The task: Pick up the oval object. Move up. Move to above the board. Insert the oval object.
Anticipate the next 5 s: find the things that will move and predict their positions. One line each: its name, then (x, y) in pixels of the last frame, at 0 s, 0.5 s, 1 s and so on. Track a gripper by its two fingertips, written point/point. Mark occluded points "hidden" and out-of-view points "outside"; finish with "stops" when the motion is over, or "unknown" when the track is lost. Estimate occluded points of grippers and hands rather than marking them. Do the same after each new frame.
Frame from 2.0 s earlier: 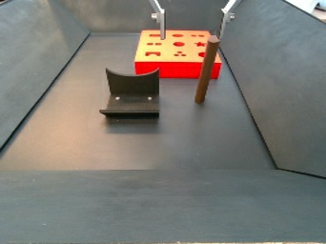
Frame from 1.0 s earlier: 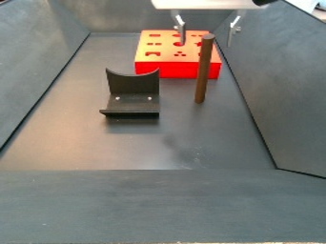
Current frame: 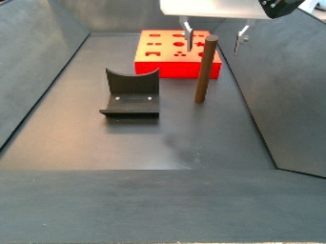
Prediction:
brown oval peg: (206, 69) (208, 69) (208, 68) (207, 62) (209, 40) (203, 17) (198, 4) (191, 3) hidden hidden hidden
gripper: (192, 50)/(232, 53) (202, 51)/(220, 52) (200, 48)/(218, 49) (199, 44)/(217, 46) (202, 17)/(221, 19) outside outside outside outside outside outside

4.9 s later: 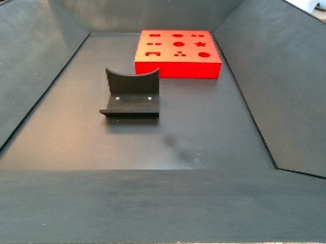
brown oval peg: hidden hidden (181, 4) (179, 5) (177, 6) (171, 7) (166, 7) (174, 9) (176, 10) stops

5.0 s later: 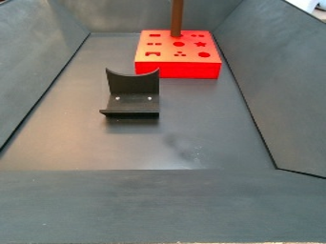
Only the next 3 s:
gripper: outside outside outside outside outside outside (182, 4)/(183, 7)

